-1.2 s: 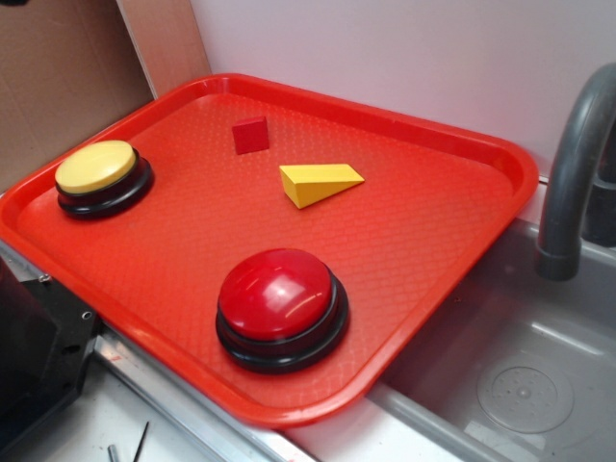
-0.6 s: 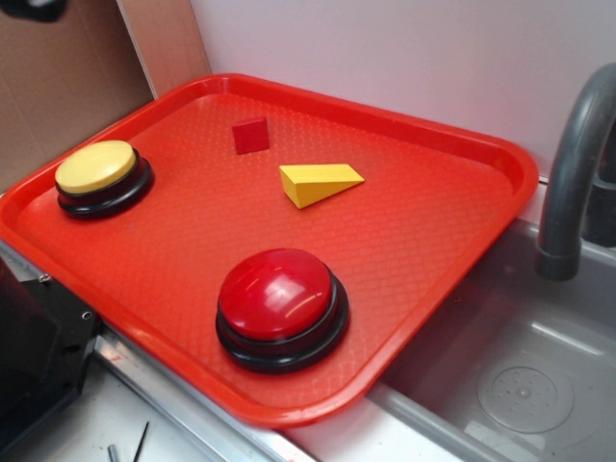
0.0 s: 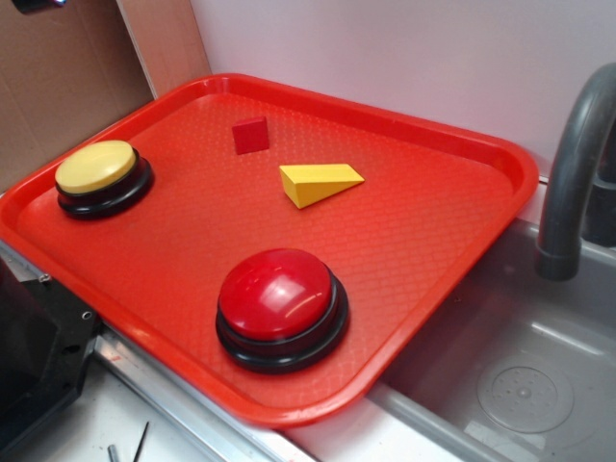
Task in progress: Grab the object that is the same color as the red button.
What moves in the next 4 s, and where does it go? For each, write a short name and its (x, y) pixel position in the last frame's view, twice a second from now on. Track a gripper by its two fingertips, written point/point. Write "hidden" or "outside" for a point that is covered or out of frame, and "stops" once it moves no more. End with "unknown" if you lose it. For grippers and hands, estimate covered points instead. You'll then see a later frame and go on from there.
red cube: (250, 135) (250, 135) (250, 135) (250, 135) (250, 135) (245, 137) (232, 113) (217, 56) (227, 39)
robot's right gripper: (62, 6)/outside (131, 50)/(203, 32) (187, 73)/(254, 56) (211, 117)/(274, 102) (213, 130)/(275, 116) (222, 139)/(281, 128) (224, 122)/(269, 115) (213, 54)/(263, 54) (235, 32)/(287, 40)

